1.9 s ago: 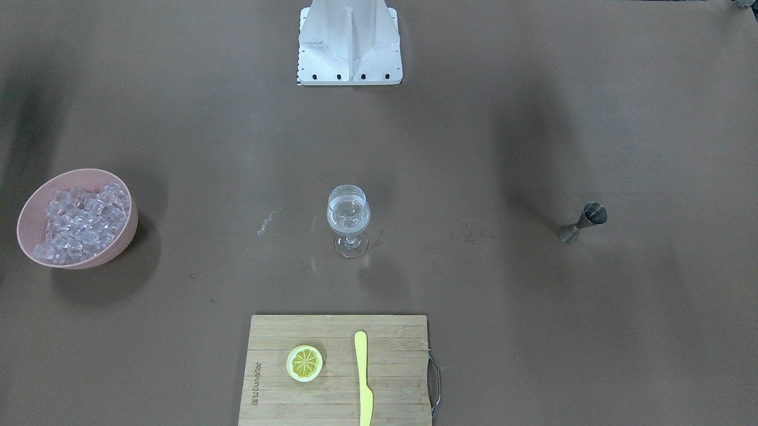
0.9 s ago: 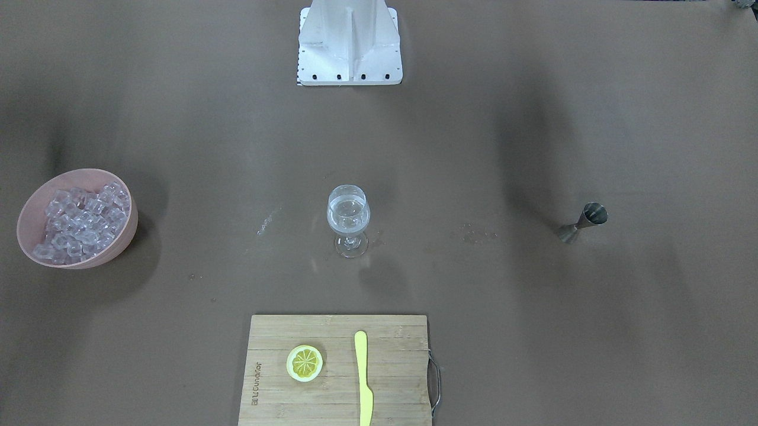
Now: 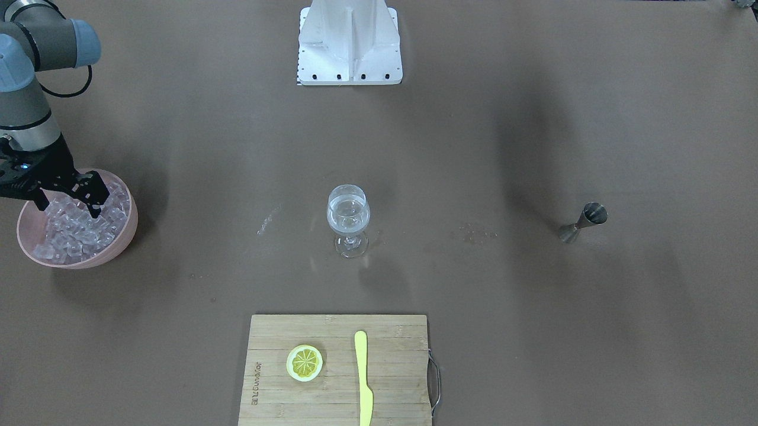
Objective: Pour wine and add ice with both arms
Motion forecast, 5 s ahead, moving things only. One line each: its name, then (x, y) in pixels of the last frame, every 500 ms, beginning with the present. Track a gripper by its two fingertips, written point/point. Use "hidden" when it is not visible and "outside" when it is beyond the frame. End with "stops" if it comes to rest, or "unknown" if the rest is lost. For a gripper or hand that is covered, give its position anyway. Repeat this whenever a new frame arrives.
clear ice cube: (86, 217) (87, 215) (88, 214) (106, 209) (175, 201) (244, 193) (286, 189) (311, 187) (336, 186) (345, 186) (346, 192)
robot's right gripper: (102, 216)/(55, 209) (105, 218)/(69, 214) (101, 219)/(90, 218) (123, 212)/(110, 212) (194, 204)/(182, 205) (282, 190)/(270, 190) (334, 184)/(322, 184) (352, 186)/(340, 185) stops

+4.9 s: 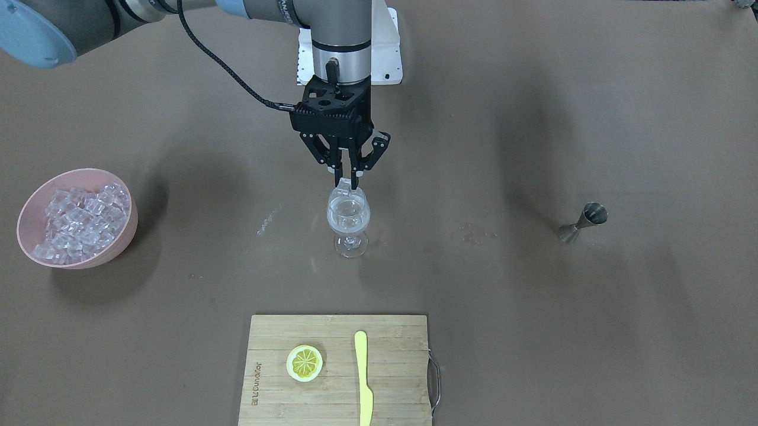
clear ice cube: (345, 186) (348, 209) stops
robot's right gripper: (354, 188)/(342, 186) (369, 186)/(327, 180) (370, 183)/(319, 177) (308, 183)/(254, 182) (160, 192)/(99, 198) (15, 188)/outside outside outside outside stops

